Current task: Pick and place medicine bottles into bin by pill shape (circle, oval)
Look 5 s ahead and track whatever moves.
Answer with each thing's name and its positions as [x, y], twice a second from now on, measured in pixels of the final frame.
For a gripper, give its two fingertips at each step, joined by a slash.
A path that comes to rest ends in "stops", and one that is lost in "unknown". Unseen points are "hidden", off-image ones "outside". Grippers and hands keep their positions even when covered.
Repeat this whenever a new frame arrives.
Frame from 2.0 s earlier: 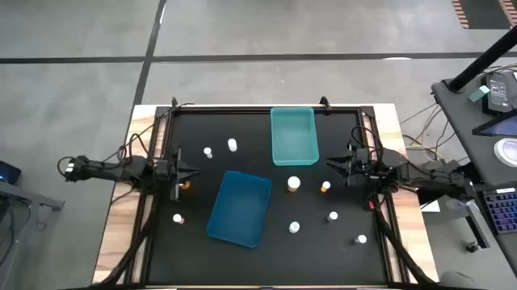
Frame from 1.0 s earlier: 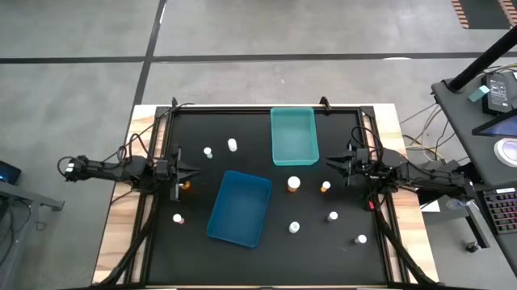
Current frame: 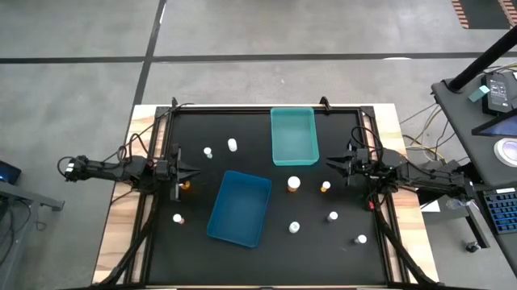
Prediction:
left gripper: [201, 169]/[201, 172] [201, 169]/[201, 172] [201, 169]/[201, 172] [201, 169]/[201, 172] [201, 169]/[201, 172] [188, 156]/[189, 159] [175, 143]/[177, 146] [164, 133]/[167, 135] [167, 134]/[170, 137] [182, 143]/[185, 145] [202, 145]/[205, 147]
right gripper: [326, 158]/[326, 164] [326, 158]/[326, 164] [326, 158]/[326, 164] [326, 158]/[326, 164] [326, 158]/[326, 164] [326, 155]/[326, 160] [327, 152]/[327, 157] [328, 149]/[328, 154] [330, 147]/[329, 152] [334, 143]/[334, 148] [335, 137]/[335, 142]

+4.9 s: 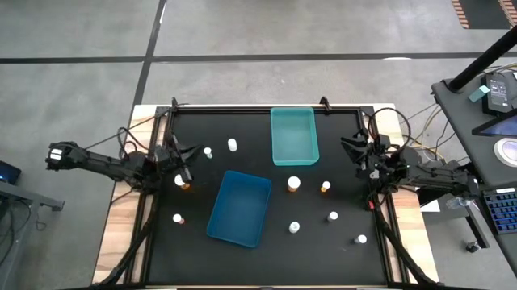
large amber bottle with white cap: [293, 184] [293, 184] [293, 184] [293, 184] [293, 184] [293, 184] [293, 185] [293, 185] [291, 179] [266, 177] [257, 186]
left gripper: [201, 144]/[204, 147] [207, 147]/[209, 149] [210, 149]/[212, 151] stops
right gripper: [340, 138]/[340, 143] [316, 134]/[316, 139] [291, 143]/[291, 148] [293, 154]/[297, 160] [288, 174]/[301, 179] [287, 180]/[301, 185] [287, 181]/[301, 186] [287, 183]/[298, 188] [286, 177]/[296, 183] [261, 175]/[271, 181] [252, 183]/[262, 188]

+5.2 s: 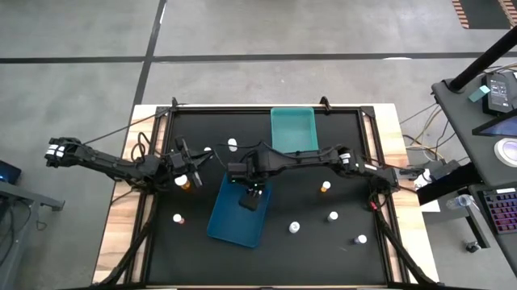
right gripper: [250, 187]/[261, 193] [250, 188]/[261, 194] [249, 188]/[263, 194] [249, 189]/[265, 197] [256, 195]/[266, 207] [263, 190]/[269, 207] [268, 168]/[274, 186] [292, 145]/[290, 161] [299, 139]/[296, 155] [304, 135]/[300, 150] [303, 136]/[300, 151]

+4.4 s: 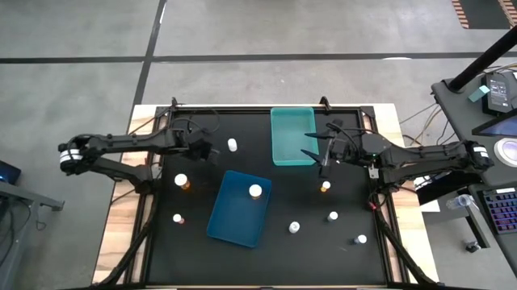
small clear bottle with white cap: hidden hidden hidden hidden [258, 158] [264, 160] [265, 161] [265, 161] [267, 159] hidden [284, 118]
left gripper: [210, 146]/[208, 160] [210, 148]/[208, 159] [209, 150]/[208, 158] [219, 152]/[218, 158] [245, 154]/[244, 160] [261, 157]/[260, 163] [263, 157]/[262, 164] [261, 156]/[260, 164] [252, 151]/[251, 165] [238, 147]/[238, 164] [238, 147]/[238, 164]
right gripper: [304, 135]/[301, 150] [303, 136]/[300, 151] [303, 137]/[299, 152] [296, 140]/[293, 156] [282, 146]/[280, 162] [269, 151]/[270, 166] [264, 155]/[264, 168] [265, 157]/[265, 165] [272, 144]/[271, 151] [287, 114]/[284, 120] [285, 114]/[283, 120]

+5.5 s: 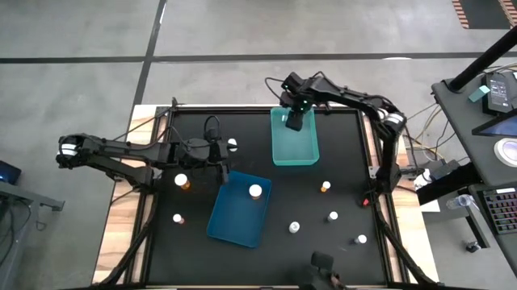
white medicine bottle: [233, 145] [233, 145] [233, 145] hidden hidden hidden hidden [264, 149] [239, 143] [240, 125] [244, 115]
left gripper: [238, 147]/[238, 164] [239, 147]/[238, 164] [236, 140]/[235, 158] [234, 137]/[234, 154] [234, 138]/[234, 152] [233, 140]/[233, 150] [233, 141]/[232, 149] [261, 144]/[259, 155] [229, 135]/[233, 148] [232, 121]/[235, 131] [237, 113]/[242, 120]
right gripper: [289, 112]/[284, 124] [291, 130]/[288, 141] [291, 142]/[290, 148] stops

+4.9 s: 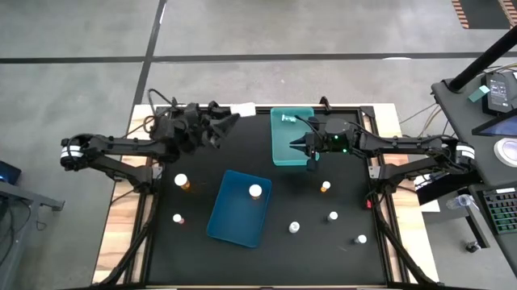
white medicine bottle: [243, 110] [249, 135] [262, 149] [263, 148] [265, 149] [274, 151] [278, 153] stops
left gripper: [234, 108]/[240, 115] [246, 131]/[250, 139] [259, 144]/[261, 153] [261, 144]/[263, 153] [261, 144]/[263, 153] [264, 142]/[266, 155] [268, 145]/[270, 160] [272, 150]/[273, 165] [275, 148]/[275, 164] [279, 147]/[279, 162] [279, 150]/[279, 160]
right gripper: [289, 143]/[289, 147] [288, 141]/[287, 145] [271, 141]/[271, 154] [263, 142]/[263, 156] [265, 145]/[264, 156] [271, 148]/[269, 158] stops

